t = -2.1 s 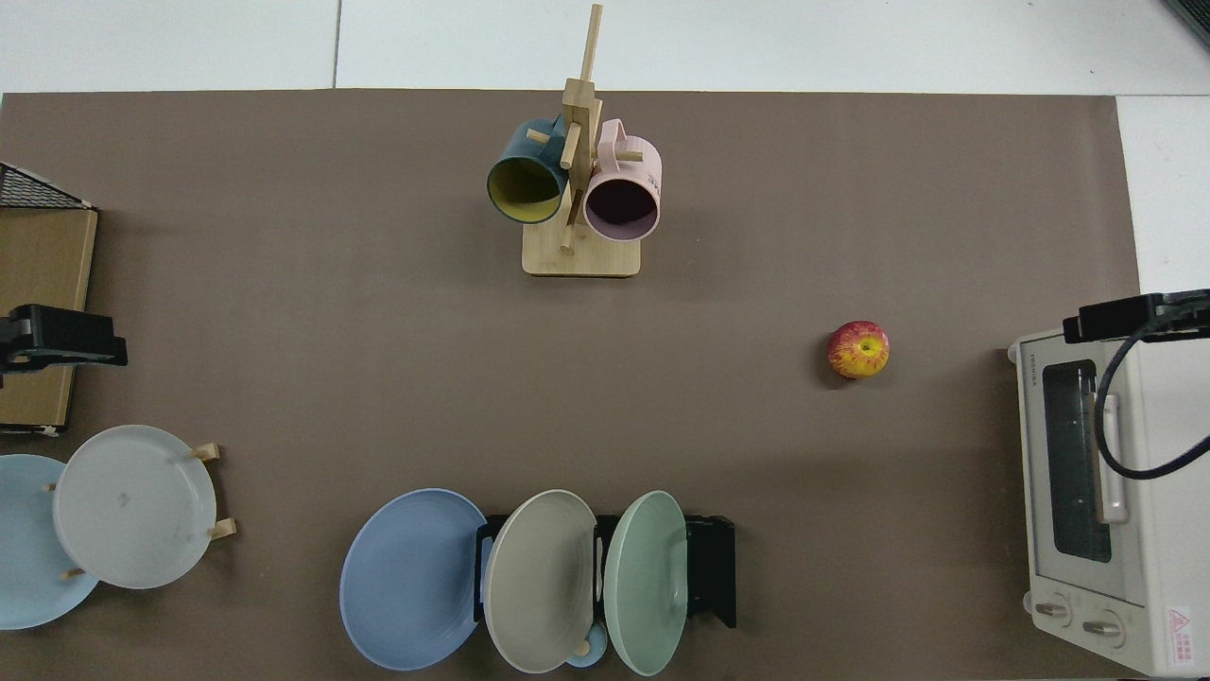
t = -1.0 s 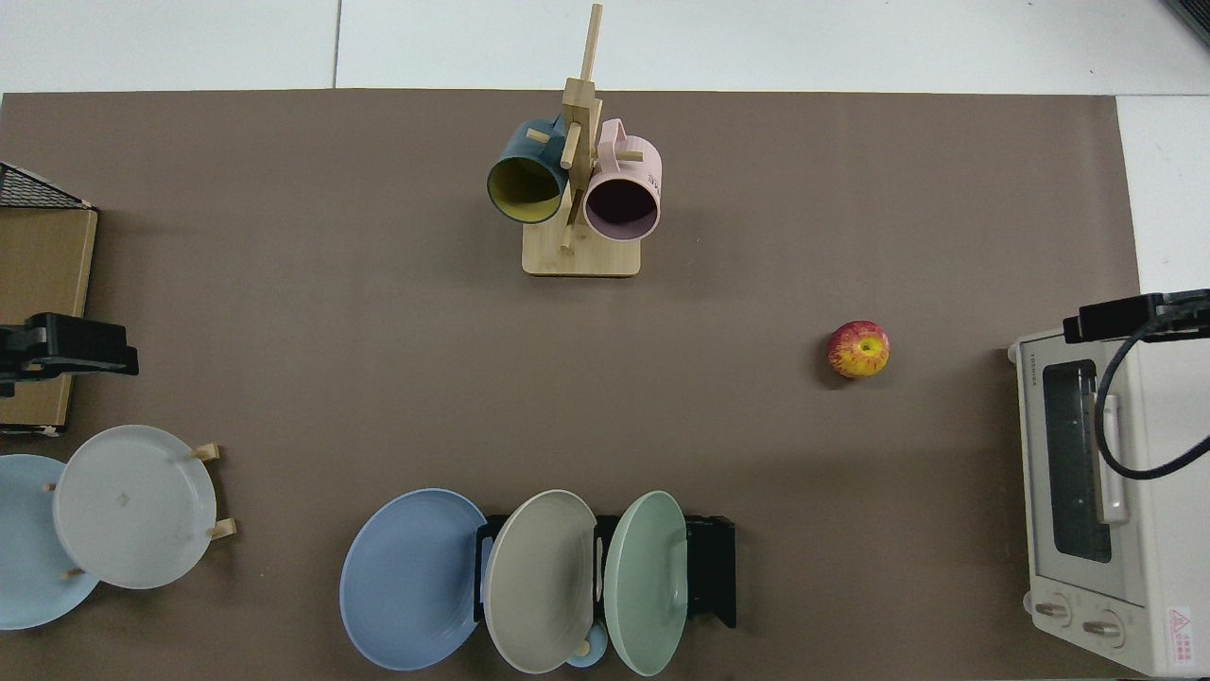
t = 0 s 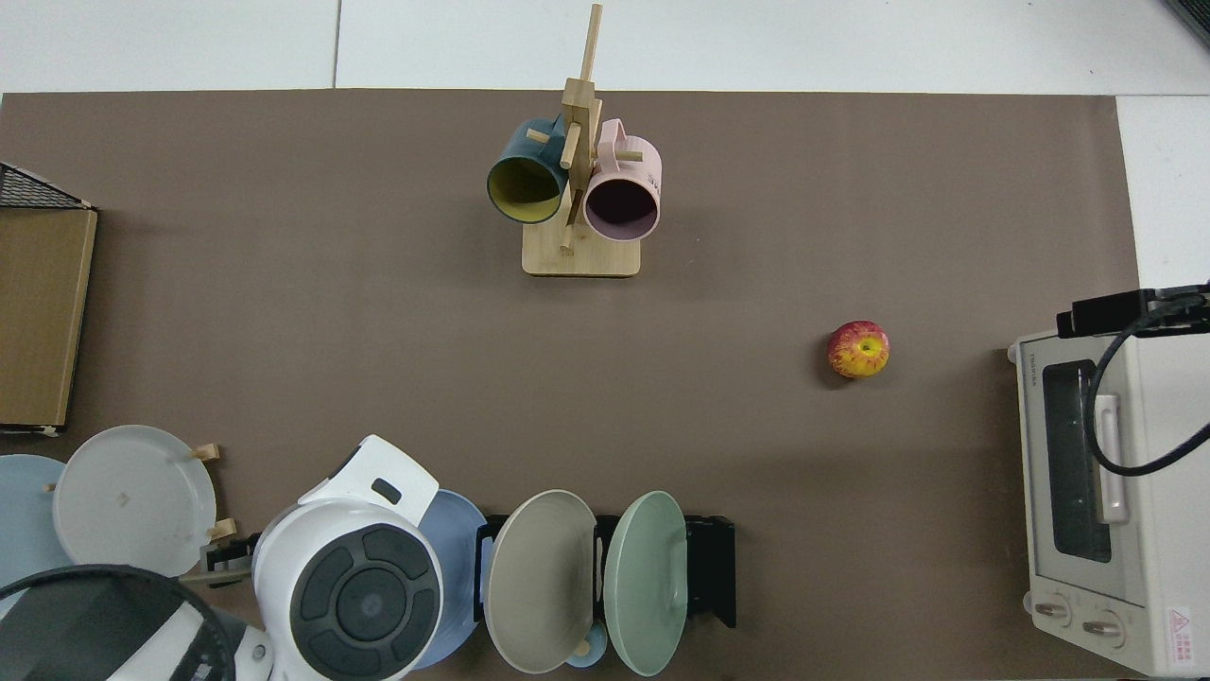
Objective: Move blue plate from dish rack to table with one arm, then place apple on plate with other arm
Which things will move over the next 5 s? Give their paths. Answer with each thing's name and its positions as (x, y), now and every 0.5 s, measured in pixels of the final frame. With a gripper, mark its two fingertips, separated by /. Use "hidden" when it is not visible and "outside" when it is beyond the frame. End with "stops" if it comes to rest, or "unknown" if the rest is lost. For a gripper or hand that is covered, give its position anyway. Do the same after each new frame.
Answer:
blue plate: (414, 579) (414, 579) (420, 577) (420, 577) (420, 577) (416, 573) (410, 566) (393, 564) (319, 404) (429, 372) (529, 379)
red and yellow apple: (858, 350) (858, 350) (858, 350) (858, 350) (858, 350) hidden hidden (868, 335) (946, 303) stops
robot's left gripper: (348, 529)/(246, 549) (370, 535)/(282, 547) (368, 551)/(290, 559) (364, 562)/(310, 566) (363, 566)/(309, 569) (343, 570)/(337, 570) (332, 566)/(328, 566) (232, 527)/(226, 526) (219, 400)/(213, 400) (353, 379)/(348, 380) (454, 383)/(451, 383)
robot's right gripper: (1155, 324)/(1063, 327) (1081, 270)/(995, 270) (974, 255)/(898, 250) (923, 300)/(853, 296) (896, 335)/(830, 333) (889, 352)/(831, 351) (886, 340)/(836, 338) (934, 302)/(877, 296) (967, 304)/(905, 298) (969, 313)/(908, 307) (964, 315)/(903, 309)

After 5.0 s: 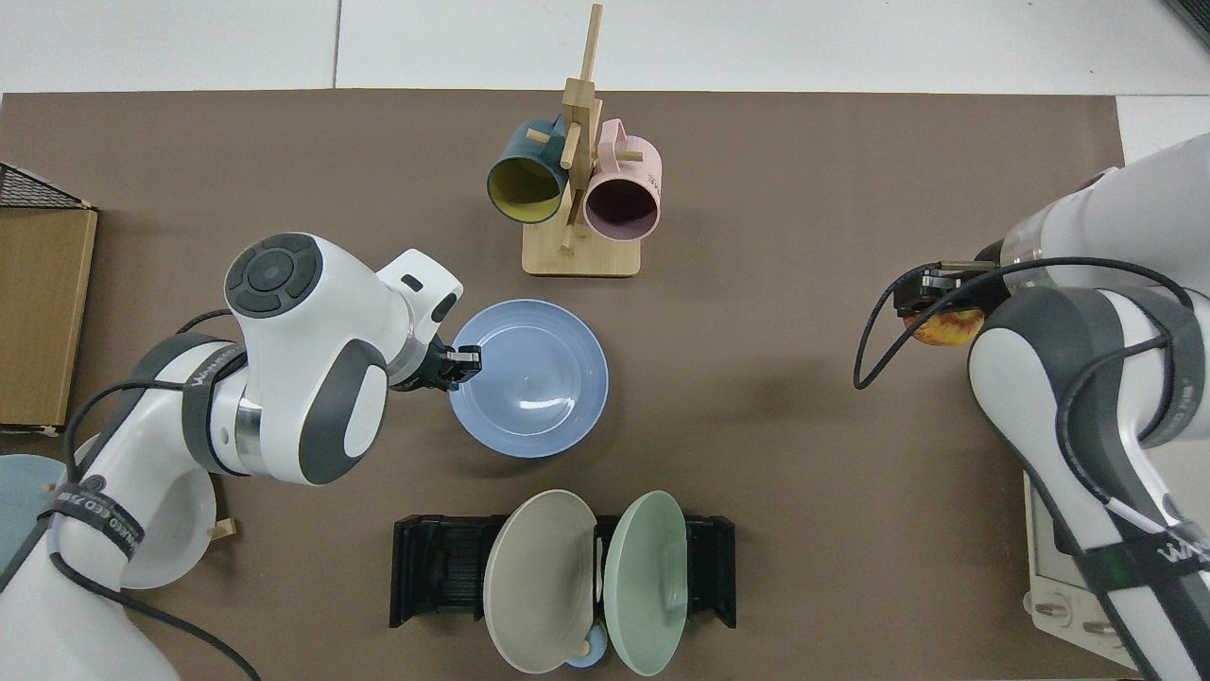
blue plate: (527, 378) (565, 390) (578, 399) (594, 409) stops
red and yellow apple: (945, 312) (878, 321) (833, 335) (817, 333) (808, 339) (779, 362) (701, 386) hidden hidden (597, 424) (597, 424)
robot's left gripper: (453, 383)/(449, 383) (492, 395)/(489, 396) (505, 405)/(501, 405) (523, 414)/(519, 415) (532, 408)/(490, 412) (402, 366)/(318, 377) (173, 354)/(63, 370) (143, 349)/(21, 364) (106, 349)/outside stops
robot's right gripper: (964, 315)/(903, 309) (898, 328)/(836, 317) (855, 339)/(794, 326) (841, 340)/(782, 326) (825, 350)/(771, 334) (814, 366)/(759, 351) (732, 391)/(675, 378) (626, 419)/(569, 413) (627, 427)/(573, 422) (654, 389)/(580, 377) (863, 326)/(780, 314)

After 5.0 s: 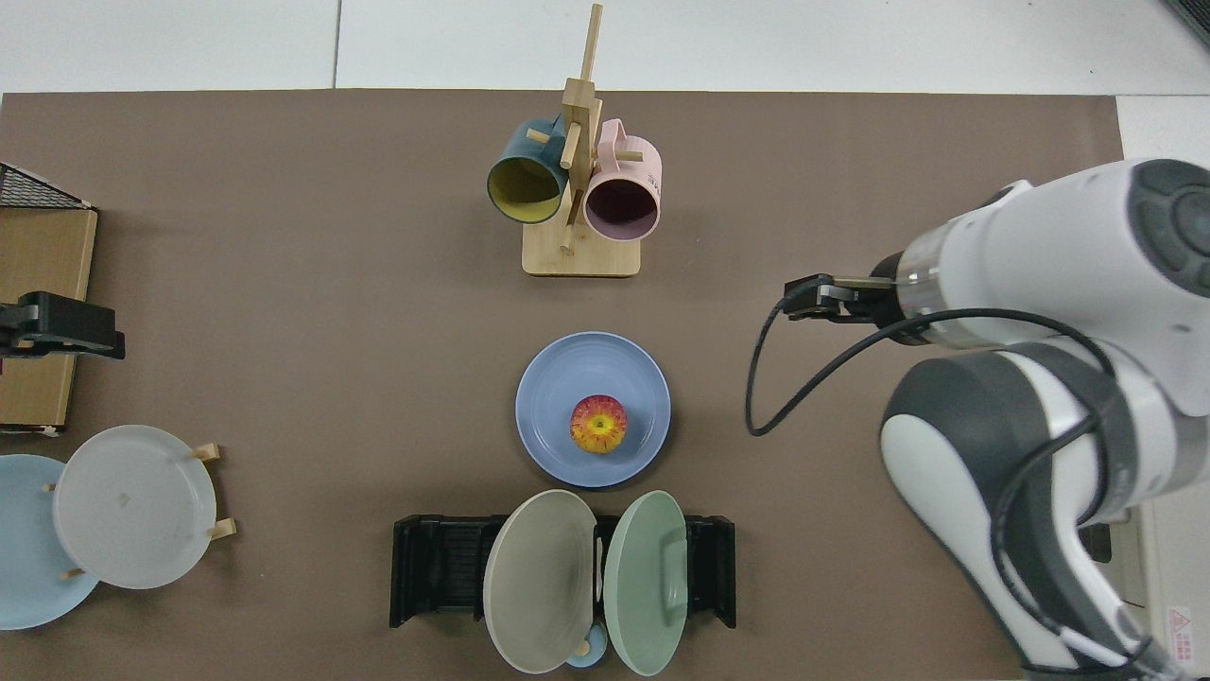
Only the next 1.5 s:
robot's right gripper: (873, 325)/(790, 313) (1069, 329)/(988, 325) (1104, 336)/(1009, 347) (1106, 338)/(1011, 347)

